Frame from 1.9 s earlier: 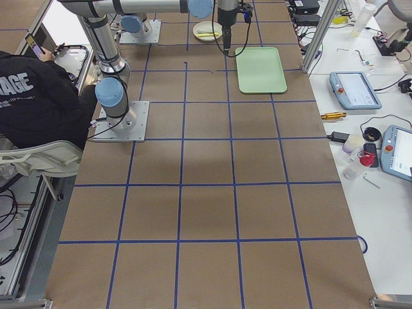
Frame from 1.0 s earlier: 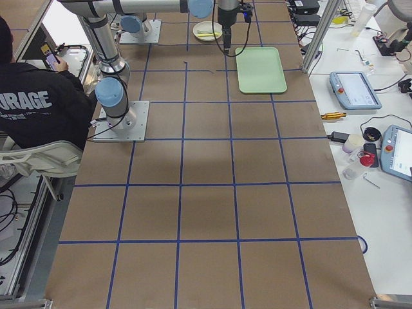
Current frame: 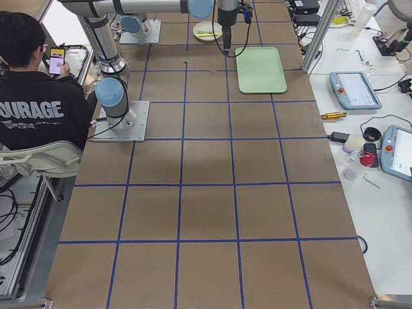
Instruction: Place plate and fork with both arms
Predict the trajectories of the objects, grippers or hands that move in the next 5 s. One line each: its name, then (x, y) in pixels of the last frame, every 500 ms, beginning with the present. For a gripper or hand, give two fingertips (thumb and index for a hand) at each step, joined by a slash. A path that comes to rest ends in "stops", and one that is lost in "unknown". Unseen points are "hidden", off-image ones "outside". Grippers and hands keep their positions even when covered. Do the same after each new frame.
cream round plate: (207, 31) (207, 31) (207, 31) (207, 31) (210, 31) (226, 34) (242, 37) (250, 47) (257, 59) (263, 68) (263, 68)
yellow fork: (208, 35) (208, 35) (208, 35) (208, 35) (210, 35) (226, 37) (241, 39) (249, 50) (256, 61) (262, 70) (262, 70)
pale green spoon: (207, 32) (207, 32) (207, 32) (207, 32) (209, 32) (224, 34) (239, 36) (247, 46) (254, 57) (259, 66) (259, 66)
smartphone: (57, 61) (53, 63) (47, 63) (42, 61) (41, 58) (39, 58) (36, 57) (36, 60) (36, 62) stops
person's right hand: (62, 66)/(66, 62) (59, 66)/(63, 62) (53, 65)/(57, 62) (48, 64)/(52, 60) (44, 61)/(51, 57) (41, 59)/(49, 55) (38, 58)/(46, 54) (39, 60)/(46, 56) (40, 62)/(46, 58) (41, 63)/(46, 60) (43, 63)/(47, 60)
robot's left gripper: outside outside (214, 0)/(214, 7) (205, 17)/(206, 22) (205, 22)/(205, 26) (210, 24)/(210, 24) (230, 24)/(230, 24) (256, 45)/(256, 46) (260, 57)/(260, 57) (258, 42)/(259, 46) (240, 9)/(241, 16)

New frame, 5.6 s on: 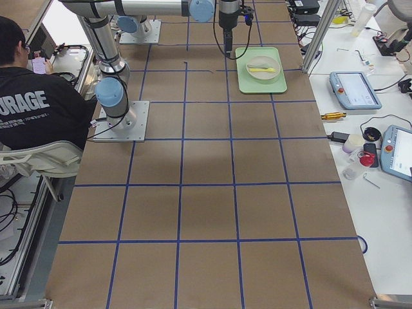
yellow fork: (262, 70) (262, 70) (262, 70) (262, 70) (262, 70) (262, 70) (262, 70) (263, 69) (264, 68) (265, 69) (262, 79)
person's right hand: (45, 63)/(49, 60) (44, 63)/(48, 59) (42, 63)/(46, 60) (40, 64)/(44, 60) stops
robot's right gripper: (230, 45)/(231, 57) (255, 47)/(258, 58) (261, 59)/(264, 69) (260, 66)/(262, 74) (257, 67)/(259, 75) (257, 68)/(258, 76) (257, 69)/(258, 77) (256, 71)/(257, 77) (256, 73)/(256, 76) (260, 69)/(261, 71) (264, 82)/(264, 85)

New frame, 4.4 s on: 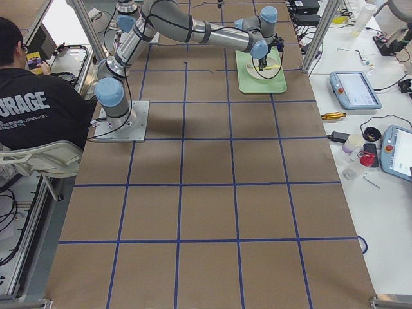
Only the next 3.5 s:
yellow fork: (265, 68) (263, 77) (261, 86) stops
robot's right gripper: (259, 69)/(259, 71) (265, 79)/(266, 82) (259, 86)/(259, 88) (256, 83)/(257, 88) (255, 66)/(259, 77) (227, 49)/(231, 61) (217, 51)/(220, 62) (217, 49)/(219, 62)

